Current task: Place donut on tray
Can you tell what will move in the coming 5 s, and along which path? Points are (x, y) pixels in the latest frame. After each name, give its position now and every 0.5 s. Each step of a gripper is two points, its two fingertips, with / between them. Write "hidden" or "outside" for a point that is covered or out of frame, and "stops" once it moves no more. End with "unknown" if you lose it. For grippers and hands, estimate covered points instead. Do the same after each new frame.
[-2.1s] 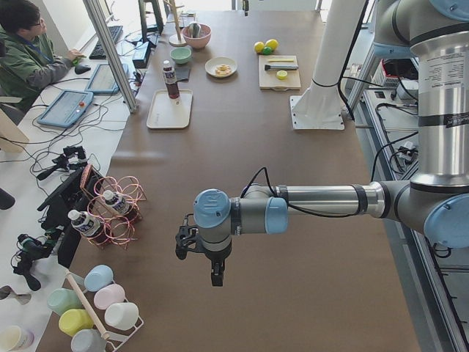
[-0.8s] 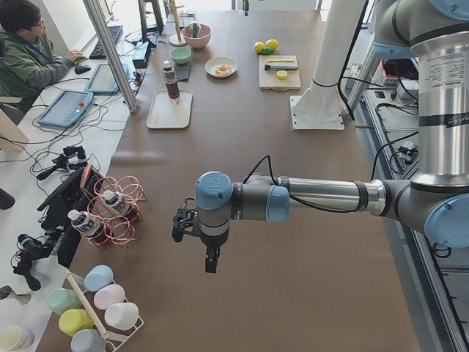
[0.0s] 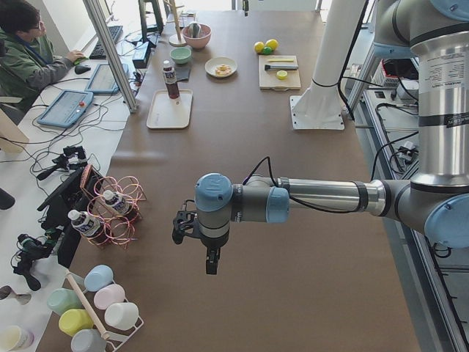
robot's left gripper: (213, 270)/(217, 242) (216, 272)/(219, 244) (212, 262)/(215, 234) (196, 240)/(202, 213) (193, 228)/(201, 202) (189, 211)/(197, 187) (188, 207)/(196, 183) (188, 207)/(196, 183) (187, 207)/(196, 183) (188, 207)/(197, 183) (188, 203)/(195, 179)
robot's right gripper: (246, 17)/(243, 11) (245, 17)/(243, 11) (241, 15)/(238, 10) (230, 17)/(228, 12) (224, 37)/(223, 32) (224, 50)/(223, 44) (223, 58)/(223, 54) (223, 61)/(224, 57) (224, 61)/(225, 58) (223, 60)/(223, 60) (219, 64)/(219, 64)

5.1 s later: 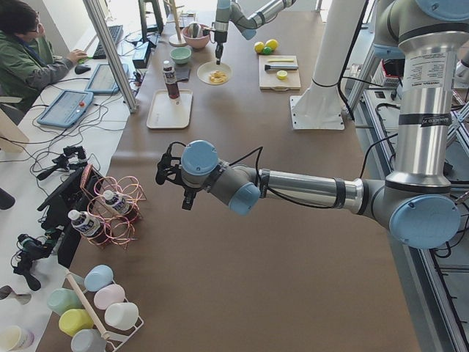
cream plate with donut: (215, 73) (215, 86) (215, 99) (215, 106) (215, 109) (213, 110) (211, 111) (210, 111) stops
robot's left gripper: (188, 202)/(194, 177) (186, 178)/(190, 154) (192, 164)/(194, 142) (193, 148)/(194, 130) (200, 135)/(201, 121) (206, 131)/(206, 120) (208, 131)/(208, 123) (208, 130)/(208, 125) stops
robot's right gripper: (218, 66)/(218, 66) (215, 82)/(215, 82) (221, 93)/(221, 93) (225, 96)/(225, 96) (223, 98)/(224, 98) (222, 100)/(222, 100) (220, 100)/(221, 100) (219, 99)/(219, 98) (218, 97)/(219, 97) stops

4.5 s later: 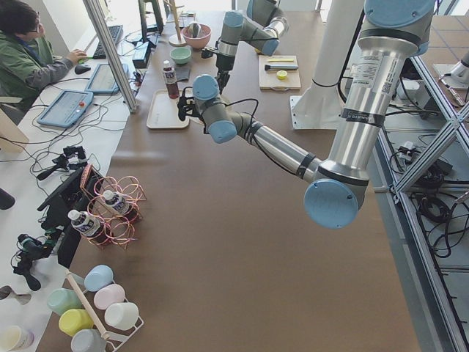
cream plate with donut: (209, 111) (206, 111) (189, 114) (168, 117) (159, 114) (160, 110) (163, 109) (166, 108) stops
robot's left gripper: (208, 127)/(208, 126) (207, 128)/(207, 127) (196, 132)/(196, 132) (171, 135)/(171, 134) (158, 128)/(158, 128) (167, 123)/(167, 122) (172, 117)/(172, 116) (167, 126)/(166, 113) (167, 148)/(168, 132) (160, 193)/(166, 173) (172, 251)/(181, 225)
robot's right gripper: (218, 98)/(219, 97) (216, 96)/(221, 94) (215, 86)/(222, 82) (212, 73)/(216, 67) (208, 58)/(209, 50) (210, 40)/(208, 33) (215, 32)/(212, 24) (218, 29)/(215, 22) (222, 21)/(221, 14) (230, 10)/(229, 3) (233, 9)/(232, 3)

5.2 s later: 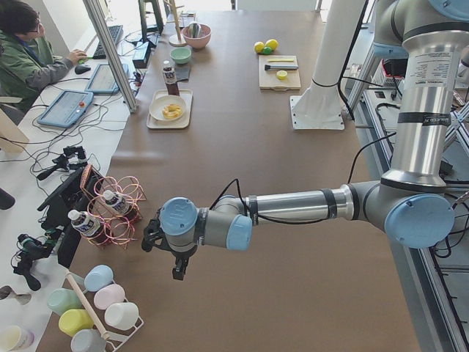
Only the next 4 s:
robot's left gripper: (182, 271)/(190, 244) (178, 276)/(188, 248) (179, 277)/(188, 250) (182, 280)/(190, 252) (185, 279)/(192, 251) (186, 280)/(192, 252) stops

